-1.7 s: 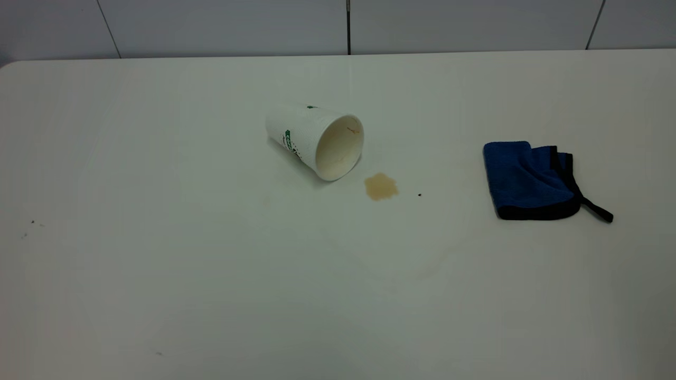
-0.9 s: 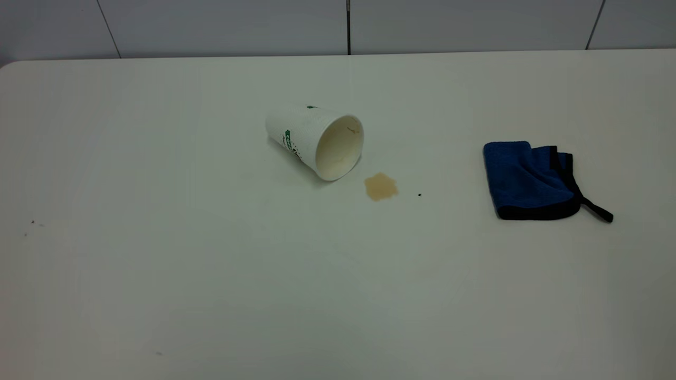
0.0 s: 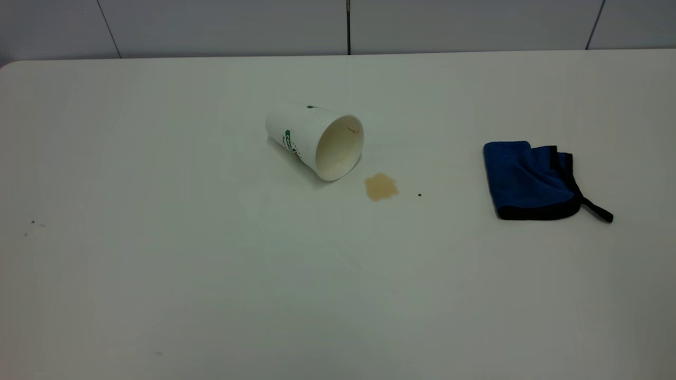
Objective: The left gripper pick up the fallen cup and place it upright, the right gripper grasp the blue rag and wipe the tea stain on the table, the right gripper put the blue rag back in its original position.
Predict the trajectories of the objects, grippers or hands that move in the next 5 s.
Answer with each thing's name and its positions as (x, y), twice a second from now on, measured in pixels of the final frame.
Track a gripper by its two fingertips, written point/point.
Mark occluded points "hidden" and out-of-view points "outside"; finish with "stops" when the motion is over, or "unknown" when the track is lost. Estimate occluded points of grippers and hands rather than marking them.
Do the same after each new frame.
white paper cup: (315, 141) (315, 141) (315, 141) (315, 141) (315, 141) (315, 141) (315, 141) (313, 141) (313, 132) (318, 103) (307, 108)
robot's left gripper: outside outside outside/(46, 36) (249, 75)/(284, 98) (311, 65)/(345, 94) (320, 98)/(348, 131) (333, 96)/(360, 129) (319, 92)/(343, 126) (308, 101)/(328, 130) (302, 80)/(302, 80) (263, 82)/(263, 82)

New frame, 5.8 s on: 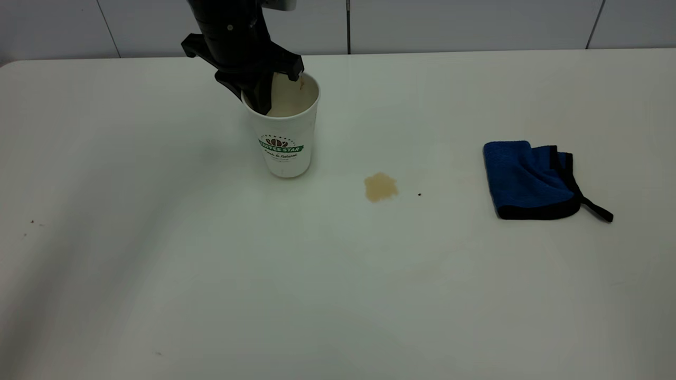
robot's left gripper: (262, 109)/(263, 109) (269, 109)/(271, 110) (271, 119)/(275, 120) (258, 102)/(290, 108) (246, 50)/(282, 55) outside outside outside outside outside outside

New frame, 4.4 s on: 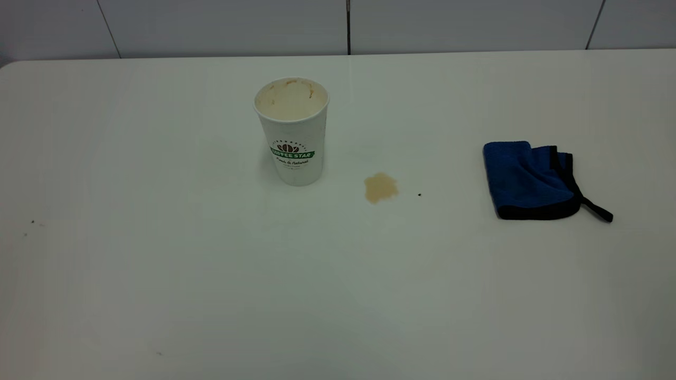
blue rag with black trim: (533, 183) (533, 183) (533, 183) (533, 183) (533, 183) (533, 183) (533, 183) (533, 183) (533, 183) (533, 182) (513, 177)
robot's right gripper: outside outside outside outside outside outside outside outside (576, 131)/(619, 123) (529, 164)/(564, 154) (509, 170)/(516, 167)

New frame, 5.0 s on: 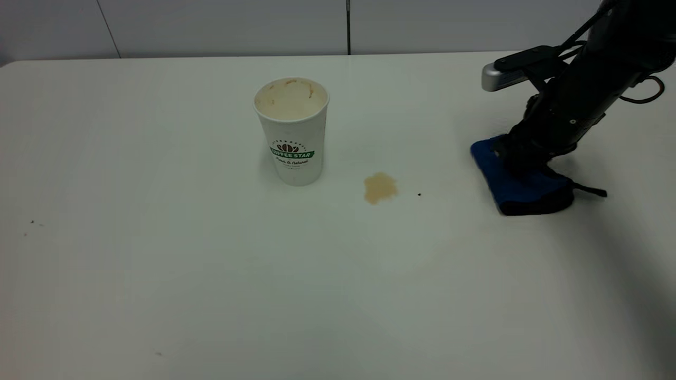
blue rag with black trim: (523, 177) (423, 190) (410, 226) (438, 185) (437, 233) (546, 169) stops
robot's right gripper: (512, 171)/(525, 166) (406, 162)/(410, 160) (404, 222)/(407, 219) (422, 151)/(426, 149) (427, 211)/(430, 209) (544, 150)/(552, 148) (527, 75)/(570, 74) outside outside outside outside

